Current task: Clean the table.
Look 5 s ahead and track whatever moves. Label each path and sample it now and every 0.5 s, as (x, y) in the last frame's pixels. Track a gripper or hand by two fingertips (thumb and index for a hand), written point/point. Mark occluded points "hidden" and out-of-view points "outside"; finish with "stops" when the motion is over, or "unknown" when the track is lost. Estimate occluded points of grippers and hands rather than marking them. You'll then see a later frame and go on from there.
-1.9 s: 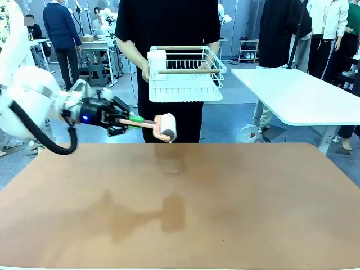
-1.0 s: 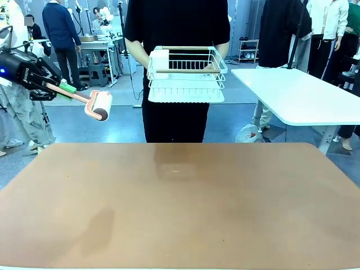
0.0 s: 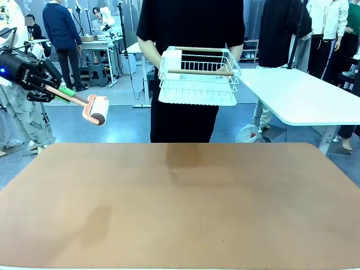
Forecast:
white wire dish rack: (199, 76) (196, 81) (177, 105) (174, 131) (180, 160) (181, 168) (181, 171) stops
hand on the left: (165, 70)/(166, 80) (164, 72)/(164, 83) (144, 86)/(143, 97) (137, 103)/(135, 115) (136, 126)/(134, 137) (137, 131)/(133, 139) (137, 130)/(133, 135) (141, 131)/(138, 137) (143, 131)/(141, 139) (140, 132)/(138, 139) (137, 134)/(134, 141)
hand on the right: (217, 71)/(223, 80) (216, 75)/(223, 84) (199, 89)/(208, 96) (196, 107)/(206, 112) (206, 130)/(216, 136) (215, 134)/(222, 139) (222, 133)/(226, 137) (223, 135)/(227, 140) (217, 135)/(222, 141) (209, 135)/(212, 140) (203, 135)/(206, 141)

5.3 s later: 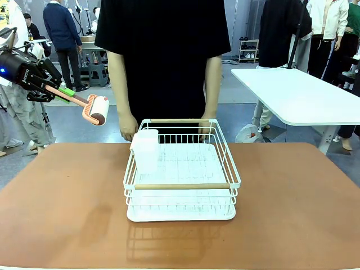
pink lint roller: (86, 106) (86, 106) (86, 106) (86, 107) (81, 114) (77, 136) (81, 148) (86, 149) (88, 157) (87, 163) (87, 168)
robot's left gripper: (73, 96)/(71, 101) (73, 96)/(71, 101) (73, 96)/(71, 101) (73, 96)/(71, 101) (72, 103)/(68, 107) (66, 130)/(62, 135) (74, 139)/(73, 145) (78, 140)/(77, 145) (81, 150)/(80, 156) (80, 148)/(76, 160) (70, 150)/(60, 174)

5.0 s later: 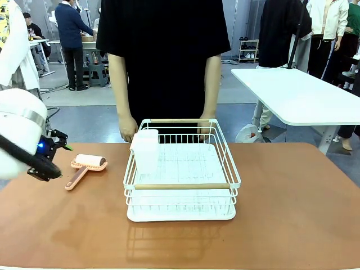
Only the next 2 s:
hand on the left: (136, 137)/(132, 142) (133, 137)/(130, 143) (128, 138)/(125, 143) (122, 138)/(118, 143) (115, 139)/(112, 143)
hand on the right: (198, 136)/(201, 141) (195, 135)/(198, 141) (191, 135)/(194, 141) (185, 136)/(189, 142) (180, 137)/(184, 142)
robot's left gripper: (70, 150)/(60, 174) (76, 137)/(59, 159) (76, 141)/(53, 159) stops

